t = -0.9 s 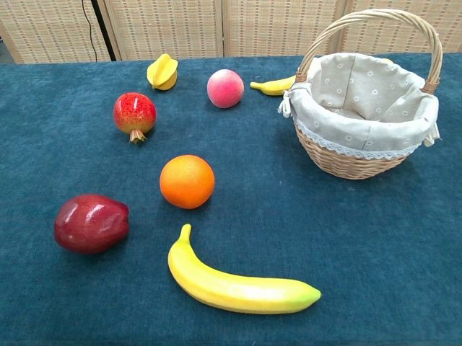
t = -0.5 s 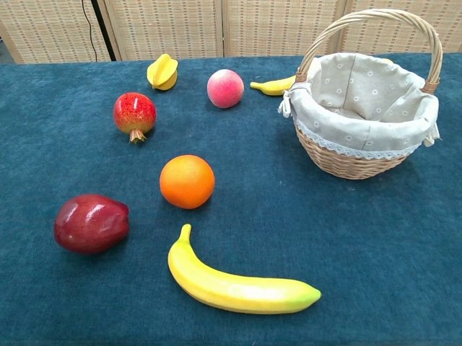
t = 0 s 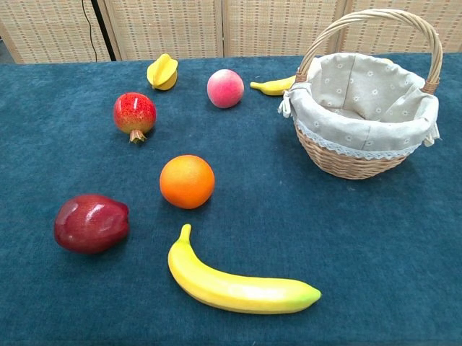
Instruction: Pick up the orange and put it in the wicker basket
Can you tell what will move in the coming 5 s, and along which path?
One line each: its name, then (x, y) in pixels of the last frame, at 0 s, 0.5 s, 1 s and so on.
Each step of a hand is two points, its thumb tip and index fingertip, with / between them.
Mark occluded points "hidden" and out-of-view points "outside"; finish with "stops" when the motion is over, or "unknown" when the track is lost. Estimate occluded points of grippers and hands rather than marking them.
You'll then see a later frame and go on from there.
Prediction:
orange: (187, 182) (187, 182) (187, 182) (187, 182) (187, 182) (187, 182) (179, 179) (163, 152) (165, 90) (224, 61) (306, 75)
dark red apple: (91, 223) (91, 223) (91, 223) (91, 223) (91, 223) (92, 223) (97, 220) stops
five-fingered robot hand: outside (0, 198)/(20, 93) (48, 205)/(84, 102) (92, 209)/(137, 110) (131, 215)/(175, 120) (158, 226)/(199, 137) (167, 219)/(196, 150) (161, 186)/(180, 127) (164, 129)/(184, 60) (219, 101)/(243, 30) (292, 114)/(324, 42)

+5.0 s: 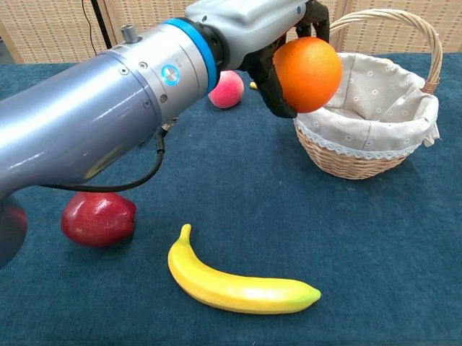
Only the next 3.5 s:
orange: (306, 75) (349, 71) (350, 87) (353, 110) (358, 128) (360, 136) stops
five-fingered robot hand: (292, 114)/(324, 42) (333, 107)/(364, 38) (332, 120)/(367, 59) (312, 120)/(363, 32) (213, 116)/(266, 10) (46, 38)/(90, 0) outside outside

